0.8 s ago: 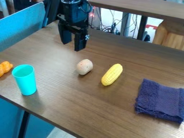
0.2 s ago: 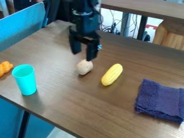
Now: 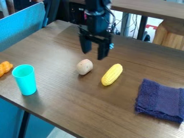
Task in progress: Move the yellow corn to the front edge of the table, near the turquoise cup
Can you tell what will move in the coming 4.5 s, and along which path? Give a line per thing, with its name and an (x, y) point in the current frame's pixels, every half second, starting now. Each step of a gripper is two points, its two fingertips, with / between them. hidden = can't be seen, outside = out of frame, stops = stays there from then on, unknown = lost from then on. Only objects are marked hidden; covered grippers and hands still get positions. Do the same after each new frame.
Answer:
yellow corn cob: (112, 75) (112, 75) (112, 75) (109, 76) (92, 82) (75, 88) (64, 90) (55, 96) (49, 100) (50, 100)
black robot gripper: (86, 52)/(101, 59) (100, 63)/(116, 69) (103, 72)/(119, 79) (99, 78)/(114, 85) (85, 84)/(97, 91) (70, 90)/(81, 98) (60, 94)/(70, 101) (51, 98)/(63, 106) (46, 100)/(59, 110) (50, 95)/(62, 105)

